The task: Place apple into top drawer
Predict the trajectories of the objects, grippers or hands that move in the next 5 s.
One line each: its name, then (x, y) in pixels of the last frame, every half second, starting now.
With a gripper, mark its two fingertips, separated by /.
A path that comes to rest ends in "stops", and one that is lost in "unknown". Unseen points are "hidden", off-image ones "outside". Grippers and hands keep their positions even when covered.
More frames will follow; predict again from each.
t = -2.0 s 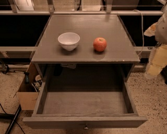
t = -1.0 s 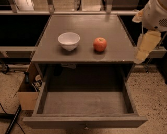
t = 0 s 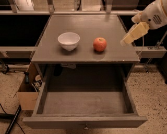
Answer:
robot gripper with yellow fingers: (122, 44)/(124, 38) (113, 47)/(115, 41) (108, 48)/(110, 41) (104, 48)/(106, 41) (100, 48)/(103, 41) (98, 51)/(100, 42) (95, 53)/(98, 44) (95, 53)/(97, 44) (94, 53)/(97, 44) (94, 52)/(96, 44) (94, 51)/(96, 45)

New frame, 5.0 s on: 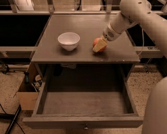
red apple: (100, 45) (100, 45) (100, 45) (104, 44) (113, 46) (125, 49) (135, 58) (137, 64) (130, 65) (118, 67) (106, 75)
robot gripper with yellow fingers: (94, 51)/(96, 45) (95, 50)/(96, 45) (95, 50)/(96, 45) (99, 50)/(101, 44) (109, 52)/(109, 46) (120, 56)/(121, 49) (128, 66)/(128, 59) (130, 72)/(130, 65) (123, 72)/(123, 65) (112, 73)/(112, 67) (100, 80)/(101, 74)

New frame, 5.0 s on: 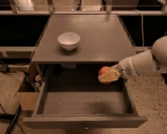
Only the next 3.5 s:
red apple: (106, 75) (100, 82) (97, 85) (95, 86) (93, 88) (94, 89) stops
robot gripper with yellow fingers: (100, 80)/(101, 74) (93, 85)/(94, 79) (90, 88)/(92, 82) (88, 89)/(90, 83) (87, 91)/(88, 86) (87, 93)/(89, 87) stops

